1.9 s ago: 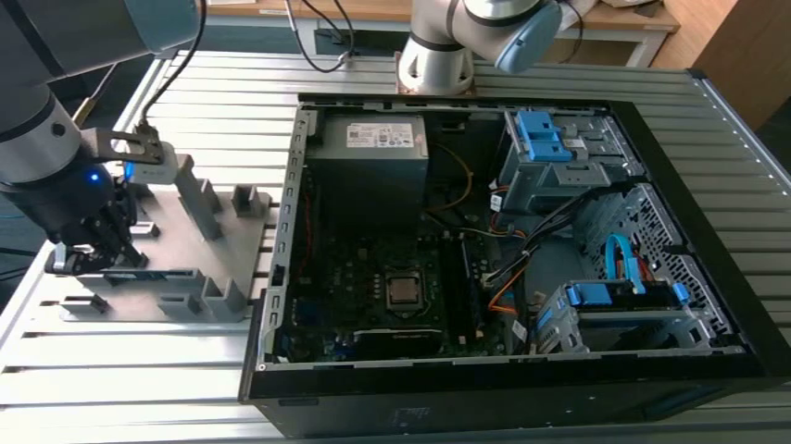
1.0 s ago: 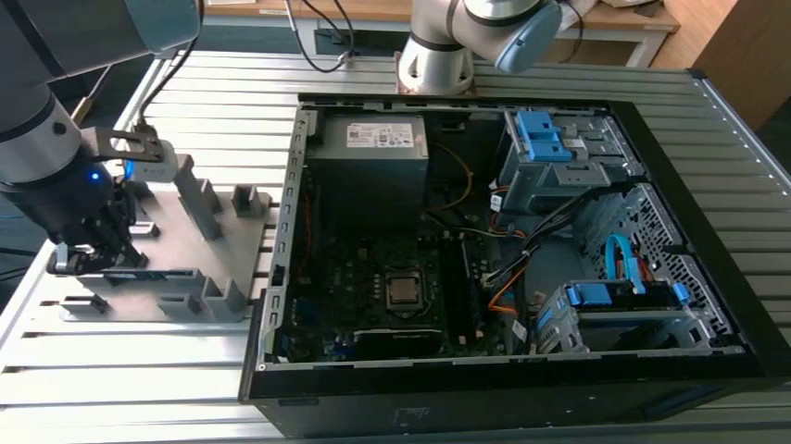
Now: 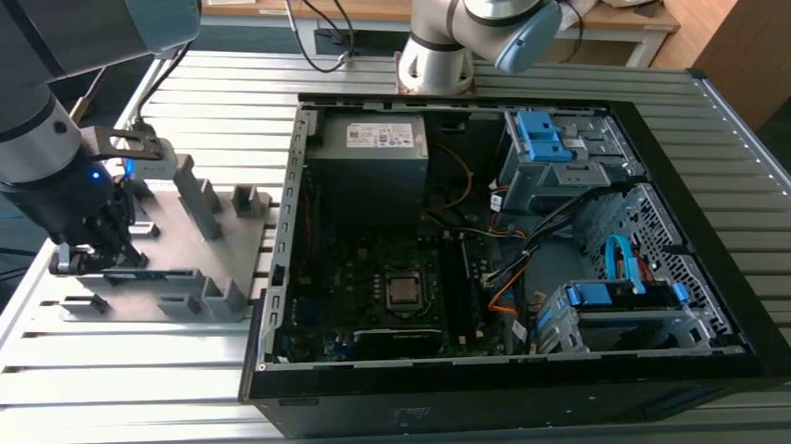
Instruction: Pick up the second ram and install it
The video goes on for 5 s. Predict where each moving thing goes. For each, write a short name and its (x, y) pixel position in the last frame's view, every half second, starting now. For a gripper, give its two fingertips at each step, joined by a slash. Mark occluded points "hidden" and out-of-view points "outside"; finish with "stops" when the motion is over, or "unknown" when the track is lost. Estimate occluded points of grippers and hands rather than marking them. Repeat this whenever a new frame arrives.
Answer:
gripper: (131, 263)/(131, 263) (131, 263)/(131, 263) (131, 263)/(131, 263) (133, 258)/(128, 268) (135, 251)/(125, 274) stops

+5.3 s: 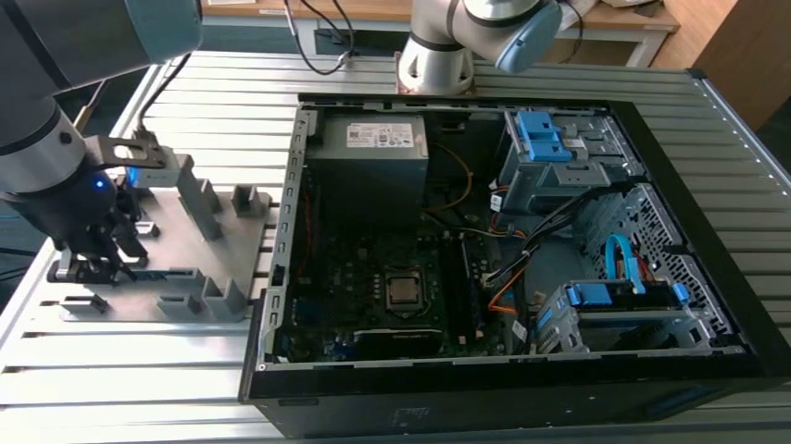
gripper: (137, 257)/(128, 280) (138, 258)/(128, 281) (139, 259)/(129, 282) (140, 260)/(131, 283) (142, 260)/(134, 284) (142, 262)/(134, 285) (143, 263)/(134, 286) (143, 263)/(135, 286) (141, 269)/(137, 281) stops

